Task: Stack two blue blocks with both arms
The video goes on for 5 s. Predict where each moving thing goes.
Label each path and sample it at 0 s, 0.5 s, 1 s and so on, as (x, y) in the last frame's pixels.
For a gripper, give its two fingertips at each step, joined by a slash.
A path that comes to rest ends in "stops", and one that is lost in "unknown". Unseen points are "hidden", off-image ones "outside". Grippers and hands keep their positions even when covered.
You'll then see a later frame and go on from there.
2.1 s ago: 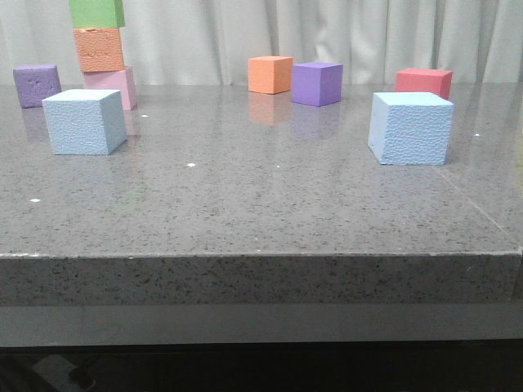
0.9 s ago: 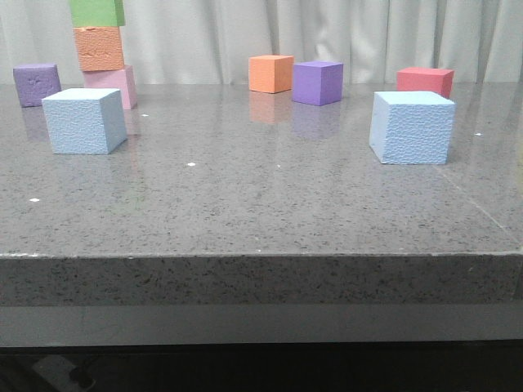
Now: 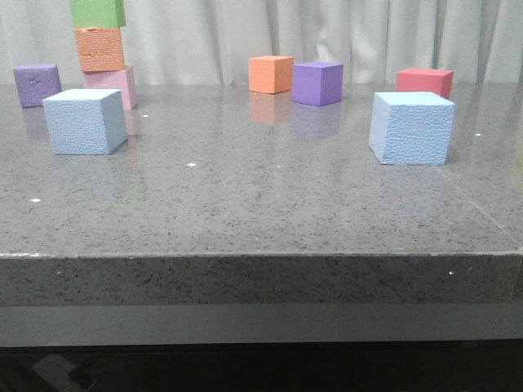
light blue foam block: (411, 128) (411, 128) (411, 128) (411, 128) (411, 128) (411, 128) (411, 128) (411, 128) (412, 128) (425, 127) (306, 93)
robot's right gripper: outside outside outside outside outside (448, 37)/(519, 42) (382, 48)/(447, 47) (381, 89)/(442, 90) (378, 119)/(429, 120) (393, 121)/(442, 118) (274, 78)/(323, 80)

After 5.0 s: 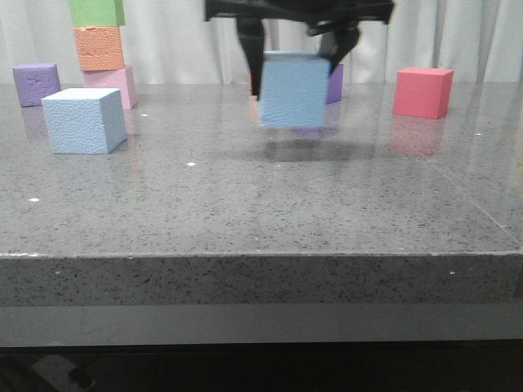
light blue foam block: (293, 90) (263, 123) stops
robot's left gripper: outside outside outside outside outside outside outside outside outside outside (28, 32)/(89, 24)
robot's right gripper: (263, 79)/(312, 81) (236, 115)/(282, 116) (230, 113)/(285, 115) (237, 6)/(298, 11) outside outside outside stops

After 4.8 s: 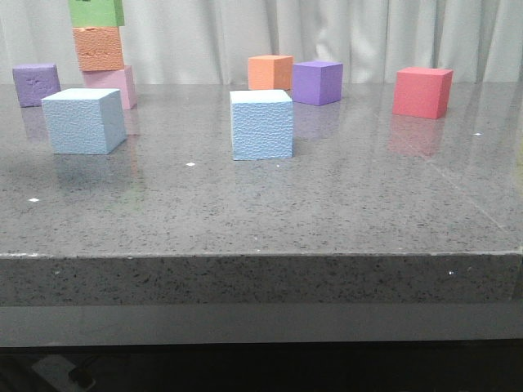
light blue foam block: (85, 122) (85, 122) (85, 120) (90, 80) (212, 19) (253, 37) (256, 51) (258, 57) (260, 62) (266, 69) (266, 69)
robot's left gripper: outside (46, 73)/(104, 70) (61, 122)/(115, 121) (75, 85)/(113, 86) (208, 8)/(222, 24) (254, 31)/(261, 53) (258, 41)/(264, 62) (264, 40)/(269, 62) (264, 38)/(269, 63) (262, 30)/(268, 57) outside

